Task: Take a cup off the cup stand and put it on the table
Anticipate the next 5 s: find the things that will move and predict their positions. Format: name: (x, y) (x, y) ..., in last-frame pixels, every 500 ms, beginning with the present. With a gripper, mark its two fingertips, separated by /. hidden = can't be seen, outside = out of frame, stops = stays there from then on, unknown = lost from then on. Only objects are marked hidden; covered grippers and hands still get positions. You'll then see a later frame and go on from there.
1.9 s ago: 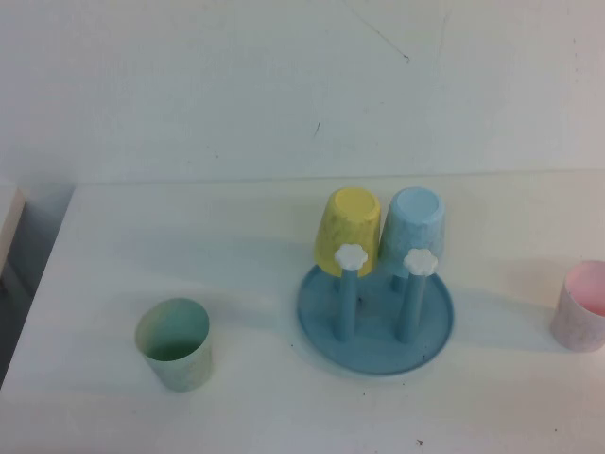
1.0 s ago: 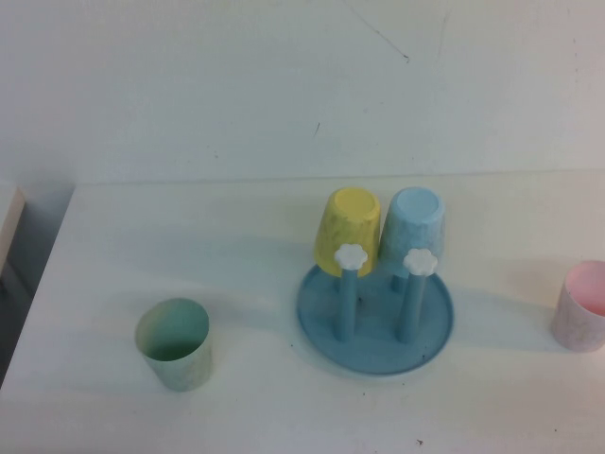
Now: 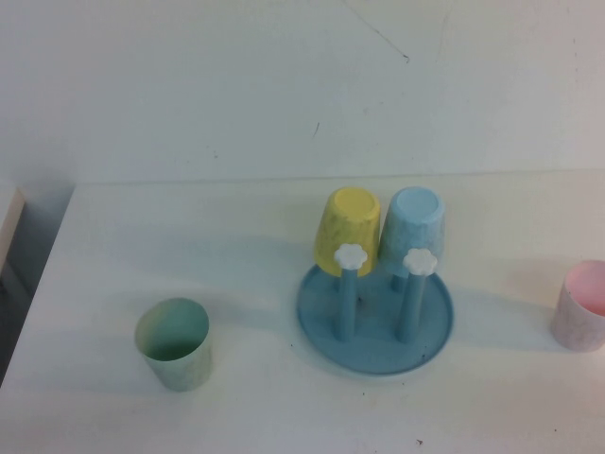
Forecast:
yellow cup: (347, 232) (347, 232) (347, 232) (347, 232) (347, 232) (347, 231) (345, 222) (348, 183) (350, 143) (353, 135) (361, 250)
robot's left gripper: outside (18, 373)/(18, 373) (88, 229)/(88, 229) (255, 195)/(256, 195) (304, 179)/(356, 212) (322, 188)/(372, 219) (323, 202)/(372, 231) (328, 203)/(367, 227) (317, 92)/(365, 118) (325, 95)/(380, 112) (308, 231)/(363, 246)

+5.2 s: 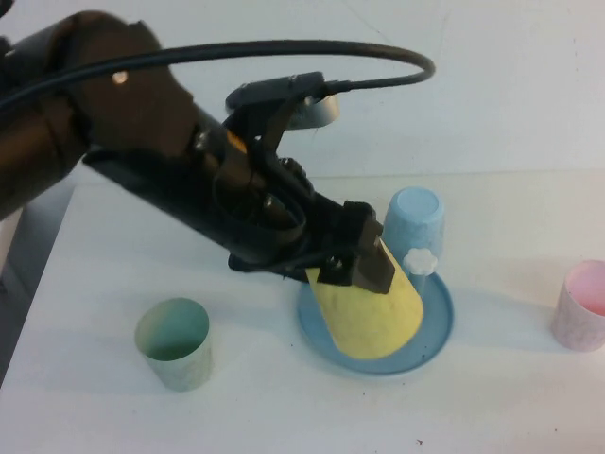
yellow cup: (364, 296) (367, 168) (362, 176) (363, 184) (360, 185) (353, 178) (350, 173) (350, 170) (350, 167) (416, 232) (482, 296)
robot's left gripper: (318, 264)/(377, 270) (327, 184)/(360, 134) (331, 192)/(350, 135) (335, 257)/(352, 206) (332, 207)/(350, 156) (325, 201)/(343, 148) (324, 197)/(341, 145) (316, 184)/(335, 136) (289, 174)/(314, 129) (193, 159)/(202, 129) (173, 177)/(173, 177)
robot's right gripper: outside outside outside (530, 357)/(554, 306) (484, 260)/(491, 215) (407, 243)/(409, 196) (349, 216)/(353, 184) (345, 197)/(346, 194) (345, 195)/(345, 192) (439, 217)/(440, 214) (547, 328)/(548, 325)

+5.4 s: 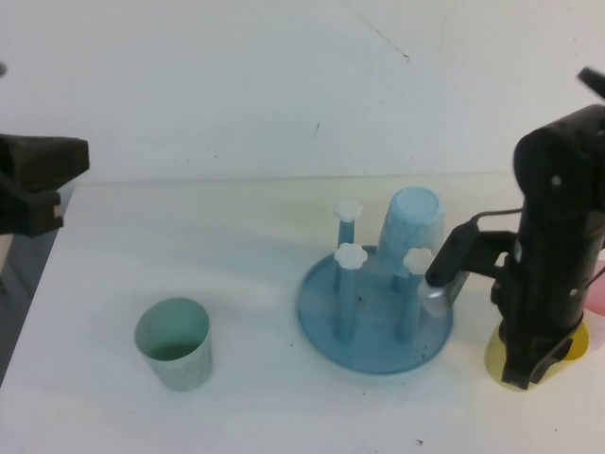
robot's left gripper: (90, 154)/(91, 154) (99, 166)/(100, 166) (118, 187)/(118, 187) (123, 189)/(123, 189) (75, 207)/(75, 207) (10, 322)/(10, 322) (83, 413)/(83, 413) outside outside stops
robot's right gripper: (529, 372)/(530, 370) (531, 385)/(532, 383) (538, 389)/(541, 380) (524, 373)/(535, 352) (546, 313)/(554, 301) outside outside outside outside outside outside

